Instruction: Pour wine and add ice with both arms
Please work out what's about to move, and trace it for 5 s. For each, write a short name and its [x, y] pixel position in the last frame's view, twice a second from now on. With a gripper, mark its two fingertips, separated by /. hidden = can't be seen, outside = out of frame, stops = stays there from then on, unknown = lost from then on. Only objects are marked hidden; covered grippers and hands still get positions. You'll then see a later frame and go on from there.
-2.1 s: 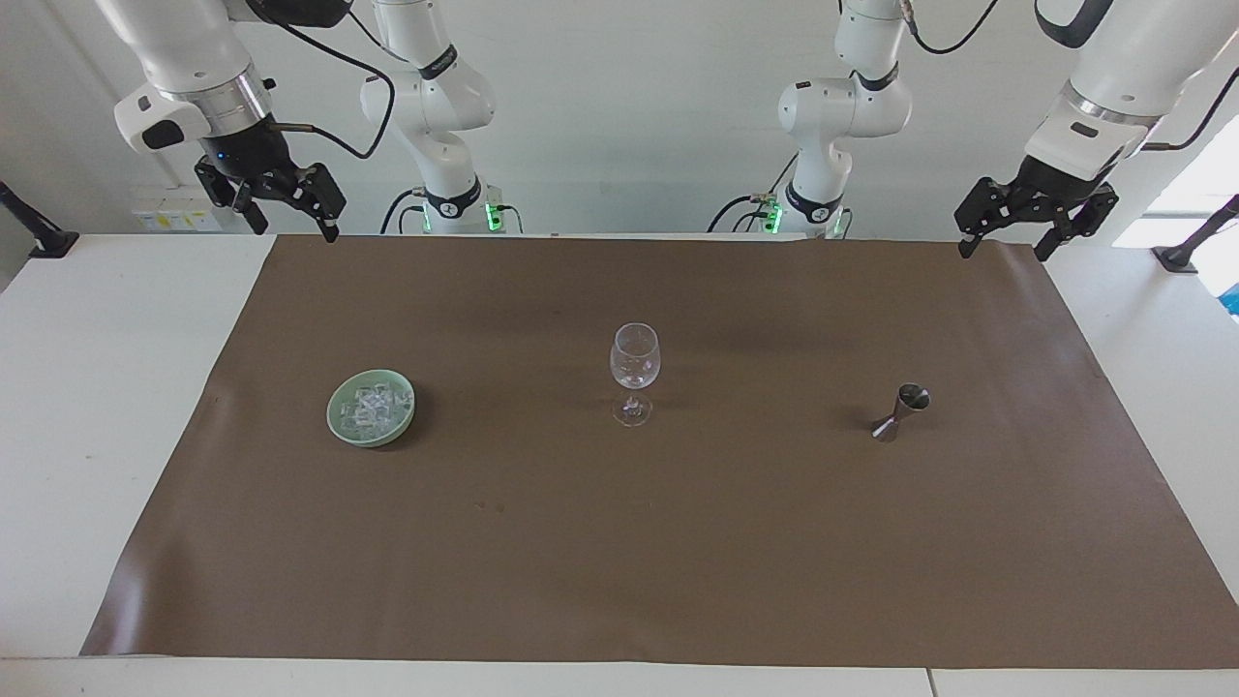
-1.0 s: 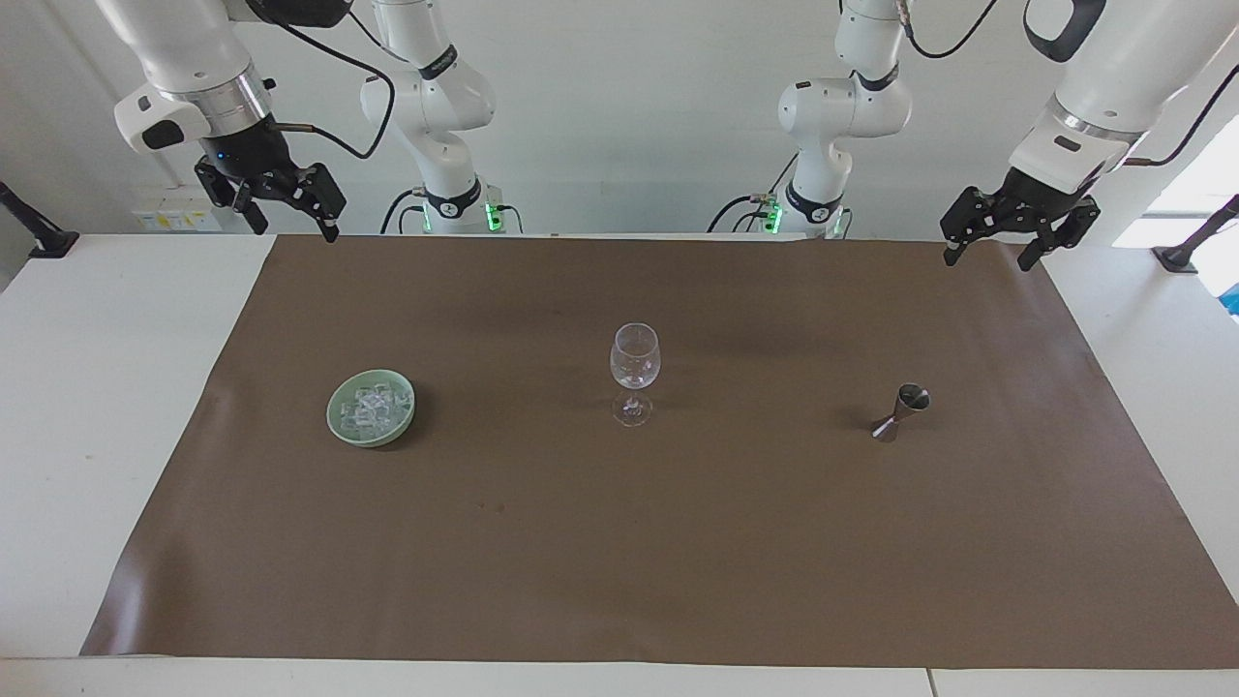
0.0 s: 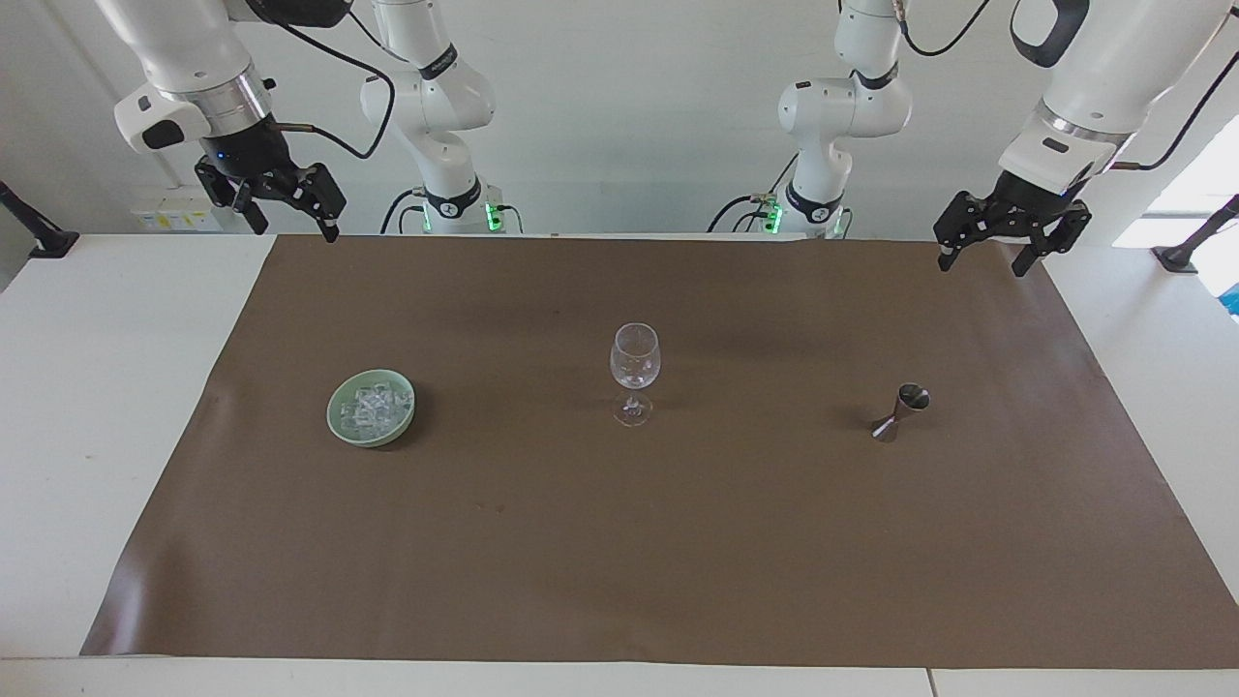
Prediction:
robot's left gripper: [946, 267]/[1015, 271] [946, 303]/[1013, 308] [962, 348]/[1017, 347] stops

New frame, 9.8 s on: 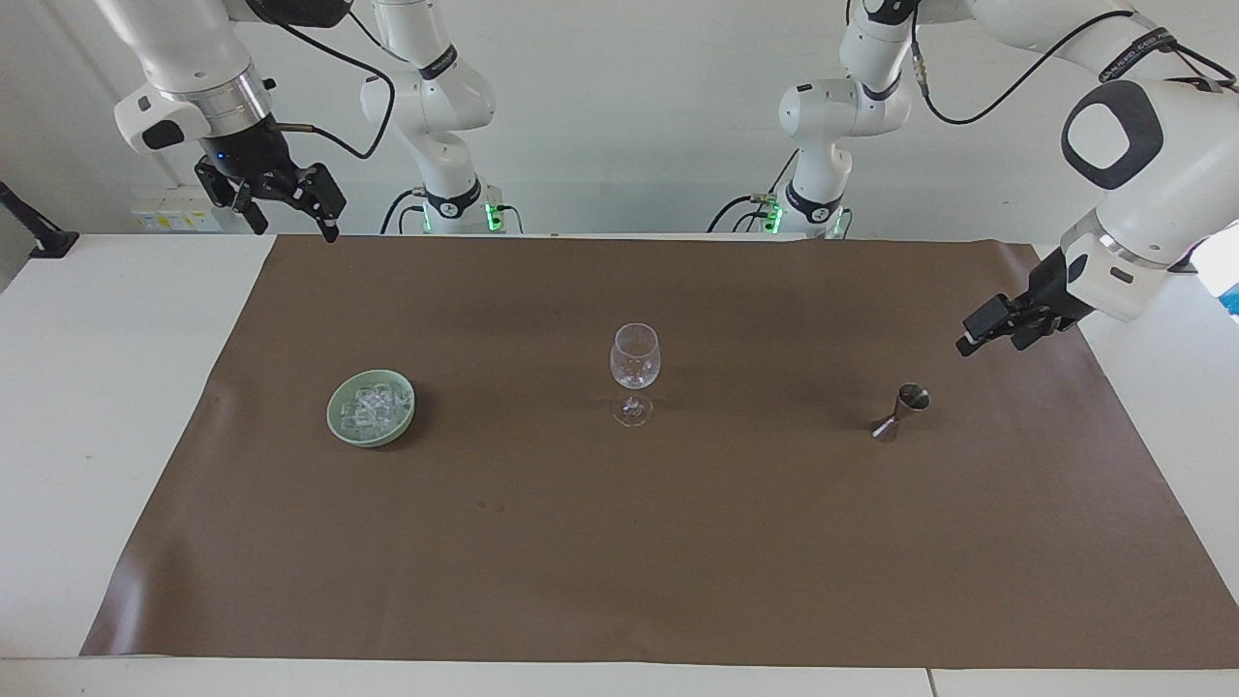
robot's left gripper: [965, 351]/[1016, 345] [990, 358]/[1040, 349] [991, 376]/[1032, 360] [977, 390]/[994, 361] [957, 402]/[955, 365] [946, 413]/[931, 373] [945, 420]/[921, 378] [935, 428]/[906, 385] [922, 431]/[890, 388] [919, 436]/[884, 394] [914, 438]/[880, 398]

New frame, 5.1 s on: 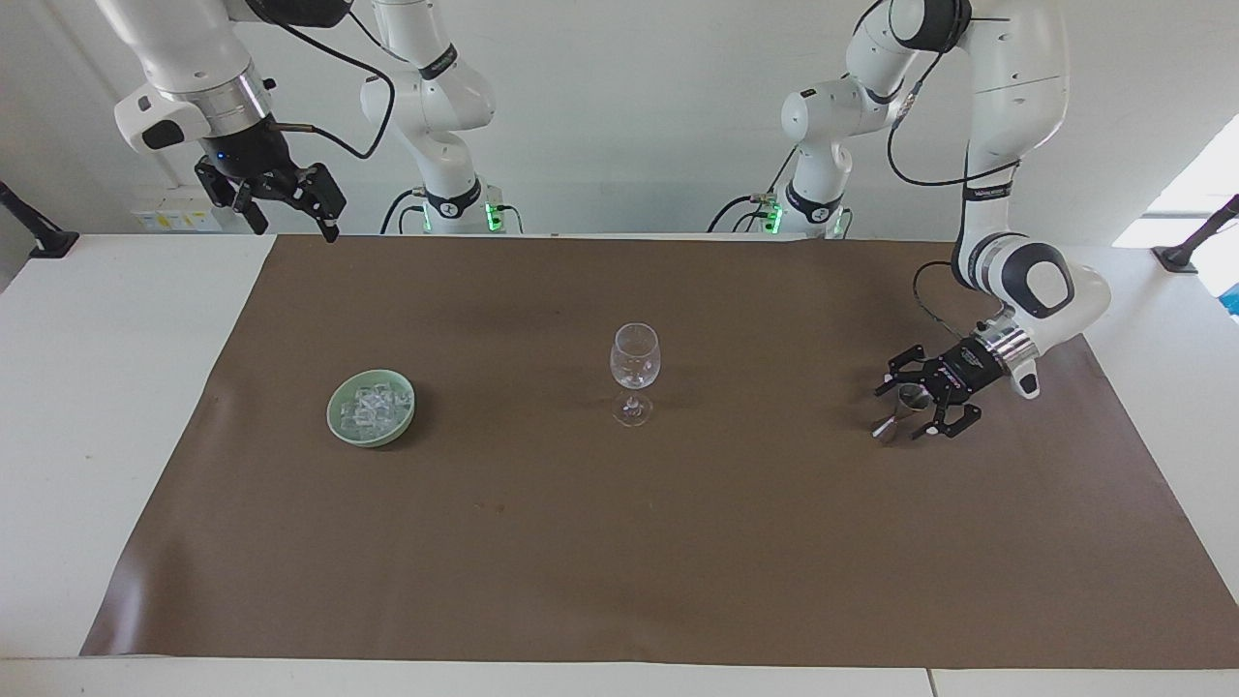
metal jigger: [900, 410] [902, 410] [902, 410] [902, 409] [884, 397] [866, 375] [834, 355] [807, 338] [791, 328] [779, 323] [762, 317]
robot's left gripper: [913, 438]/[880, 398] [903, 434]/[884, 412] [899, 430]/[890, 420] [898, 427]/[889, 417] [880, 420]/[871, 409] [860, 398]/[850, 386] [834, 378]/[823, 367] [806, 363]/[794, 353] [790, 351]/[777, 341] [781, 347]/[767, 337] [762, 340]/[748, 331]

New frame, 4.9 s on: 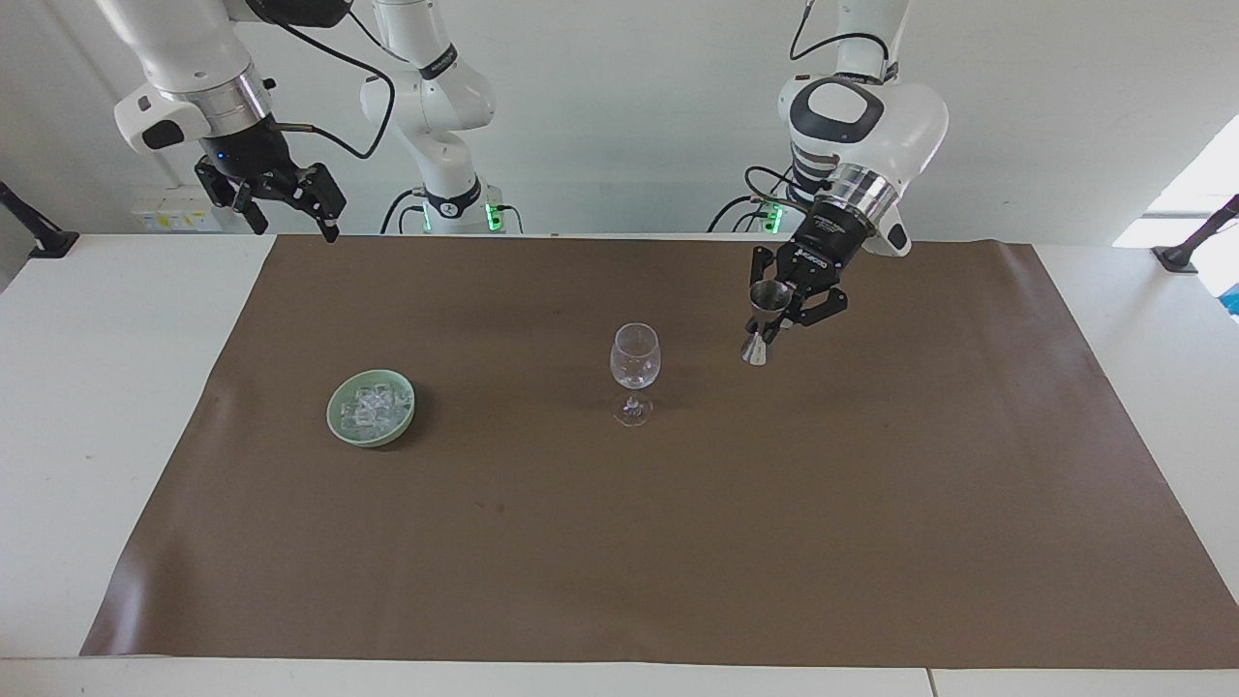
metal jigger: [765, 318] [749, 312] [728, 298] [713, 287] [714, 275] [707, 264] [702, 259] [700, 256] stops
robot's left gripper: [765, 341]/[751, 333] [754, 335]/[740, 327] [731, 319]/[718, 313] [718, 305]/[705, 300] [719, 294]/[706, 291] [715, 279]/[703, 279] [711, 272]/[702, 274] [707, 270]/[700, 275] [703, 269]/[699, 275] stops

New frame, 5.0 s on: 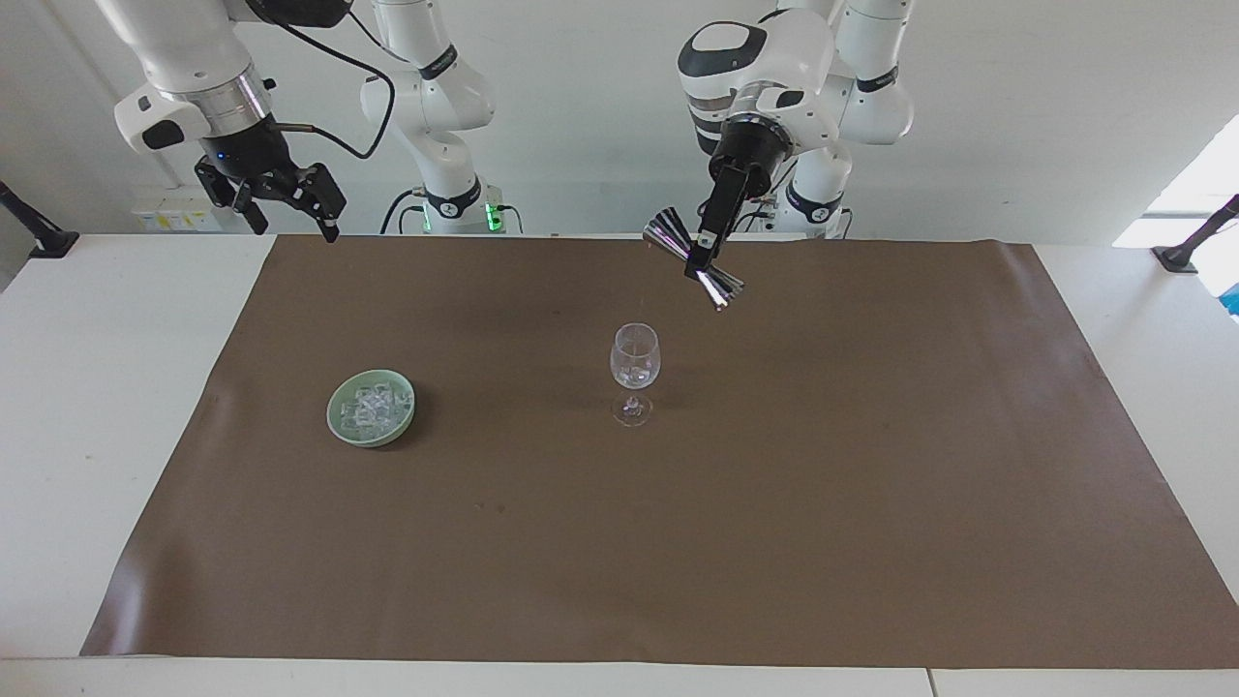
metal jigger: [691, 257] [689, 259] [688, 257] [687, 256] [687, 257] [701, 270] [751, 297] [816, 326] [854, 343] [863, 347] [872, 353]
robot's left gripper: [696, 268]/[694, 276] [695, 269]/[694, 278] [691, 263]/[693, 273] [689, 263]/[693, 274] [688, 263]/[692, 274] [690, 272]/[694, 283] [760, 310]/[760, 317] [831, 341]/[825, 346] [870, 355]/[860, 359] [876, 360]/[863, 362] [894, 370]/[878, 371]
robot's right gripper: [265, 229]/[331, 237] [265, 229]/[331, 237] [265, 229]/[331, 237] [265, 229]/[331, 237] [265, 229]/[331, 237] [265, 229]/[331, 237] [265, 229]/[331, 237] [261, 233]/[328, 240] [290, 299]/[356, 304] [313, 336]/[376, 337] [329, 365]/[389, 363]

